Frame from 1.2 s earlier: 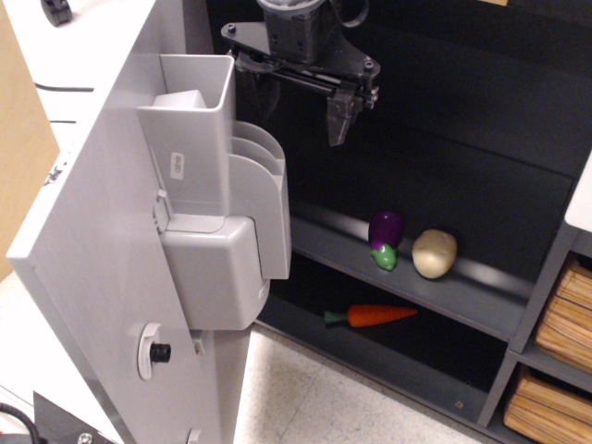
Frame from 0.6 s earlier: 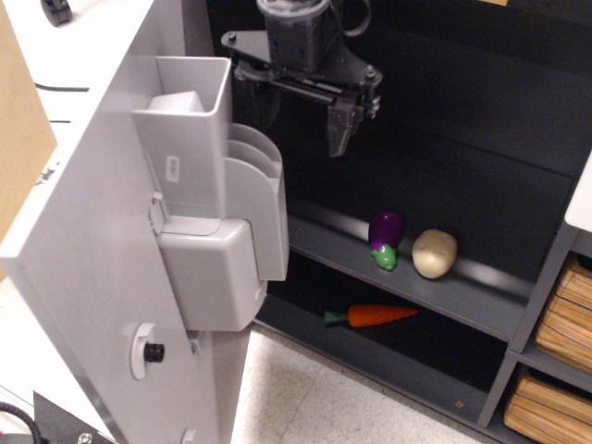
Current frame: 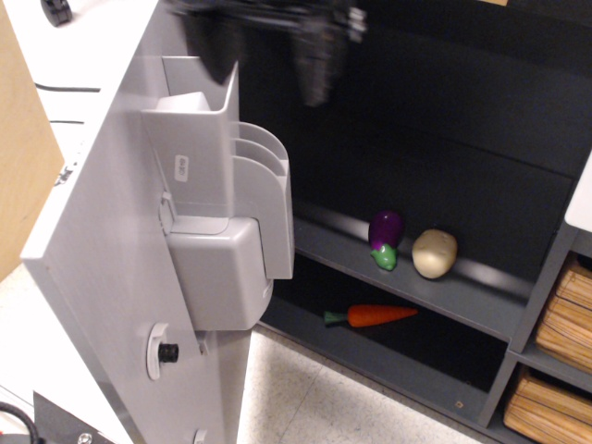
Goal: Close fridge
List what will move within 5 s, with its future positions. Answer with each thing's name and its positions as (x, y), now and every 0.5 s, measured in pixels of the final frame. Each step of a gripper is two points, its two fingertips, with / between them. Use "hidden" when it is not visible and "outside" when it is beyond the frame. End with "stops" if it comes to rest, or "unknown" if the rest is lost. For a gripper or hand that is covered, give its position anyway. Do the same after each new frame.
gray toy fridge door: (165, 243) (171, 244) (175, 244) (237, 242) (313, 233) (347, 218) (347, 218) (367, 207) (381, 194) stops
black robot gripper: (220, 83)/(314, 104) (103, 104)/(206, 118) (63, 136)/(177, 146) (170, 124)/(282, 122) (239, 96)/(344, 84) (220, 114)/(323, 112) (236, 188)/(321, 203) (297, 168)/(376, 182) (351, 154)/(426, 167) (355, 154)/(430, 167) (358, 154)/(432, 167)

